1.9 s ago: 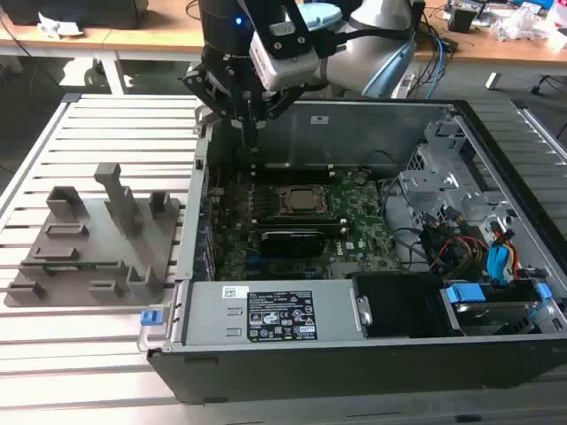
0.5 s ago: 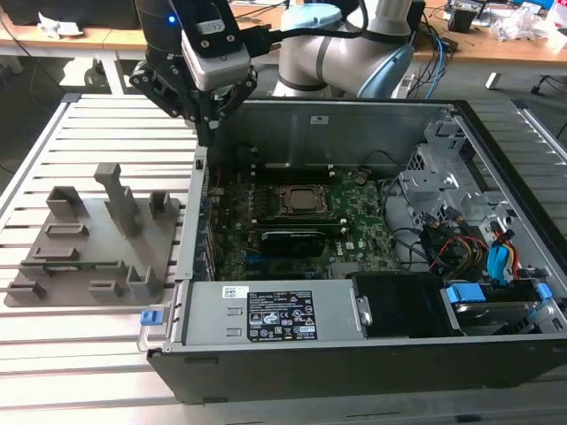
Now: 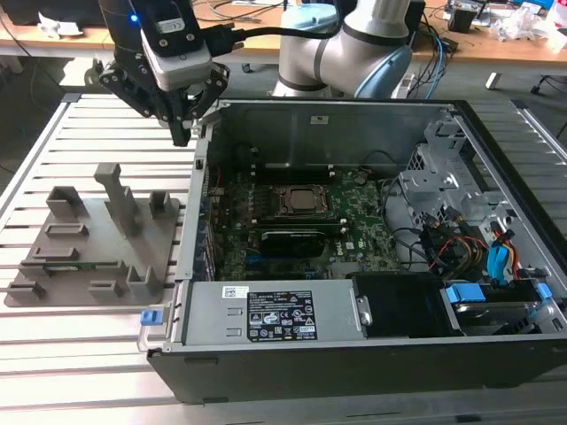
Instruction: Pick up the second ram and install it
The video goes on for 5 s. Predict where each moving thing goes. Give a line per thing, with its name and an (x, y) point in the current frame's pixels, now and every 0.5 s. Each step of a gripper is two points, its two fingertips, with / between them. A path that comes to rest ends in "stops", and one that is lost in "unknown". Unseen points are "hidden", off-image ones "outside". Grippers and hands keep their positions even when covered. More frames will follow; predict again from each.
black robot gripper: (181, 145)/(182, 143) (160, 145)/(161, 143) (144, 145)/(144, 143) (130, 145)/(131, 143) (120, 145)/(121, 143) (110, 145)/(110, 143) (98, 145)/(99, 143) (85, 145)/(87, 143) (73, 145)/(74, 143) (60, 145)/(62, 143) (45, 145)/(47, 143)

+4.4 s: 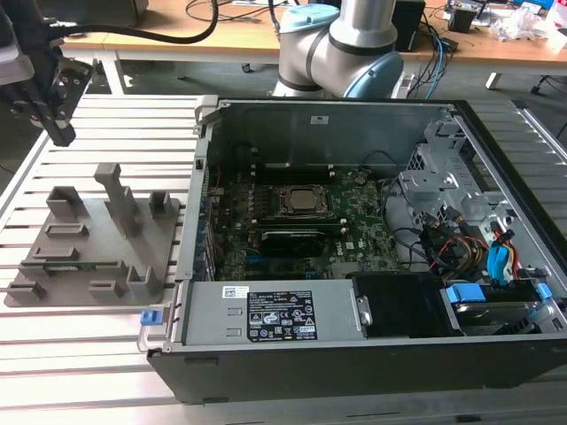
black robot gripper: (63, 145)/(65, 143) (48, 145)/(50, 143) (33, 145)/(35, 143) (20, 145)/(22, 142) (12, 145)/(14, 142) (5, 144)/(7, 142) (6, 146)/(7, 144) (8, 149)/(10, 146) (11, 152)/(13, 149) stops

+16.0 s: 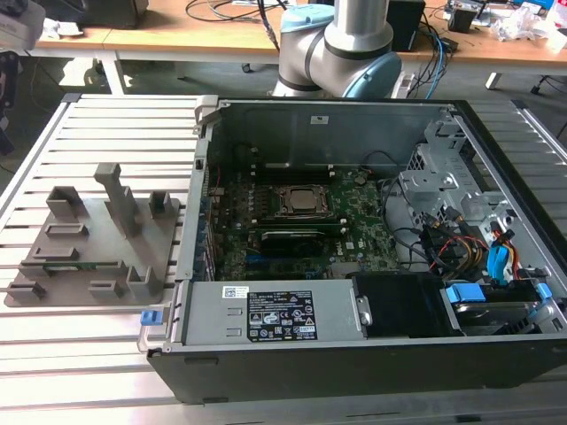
black robot gripper: (11, 151)/(7, 153) (10, 151)/(7, 153) (10, 151)/(6, 153) (10, 151)/(6, 153) (9, 151)/(6, 153) (11, 149)/(4, 155) (15, 144)/(1, 159) (17, 145)/(1, 162) (18, 148)/(3, 165) (19, 150)/(4, 167) (21, 152)/(6, 170)

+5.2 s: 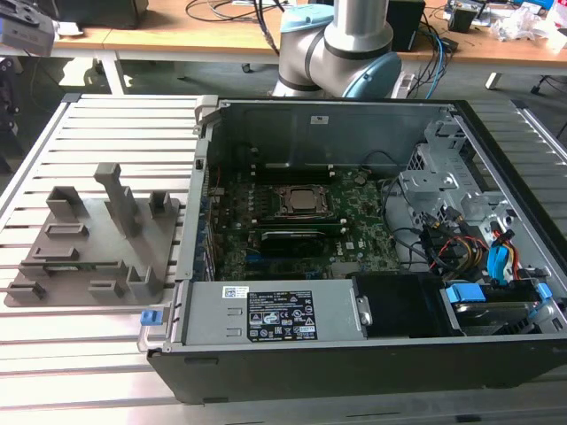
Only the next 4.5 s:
black robot gripper: (21, 153)/(6, 171) (23, 156)/(8, 174) (25, 159)/(10, 177) (26, 161)/(11, 179) (26, 163)/(12, 181) (29, 169)/(15, 186) (30, 171)/(16, 188) (32, 174)/(18, 192) (35, 177)/(21, 195) (37, 181)/(23, 198)

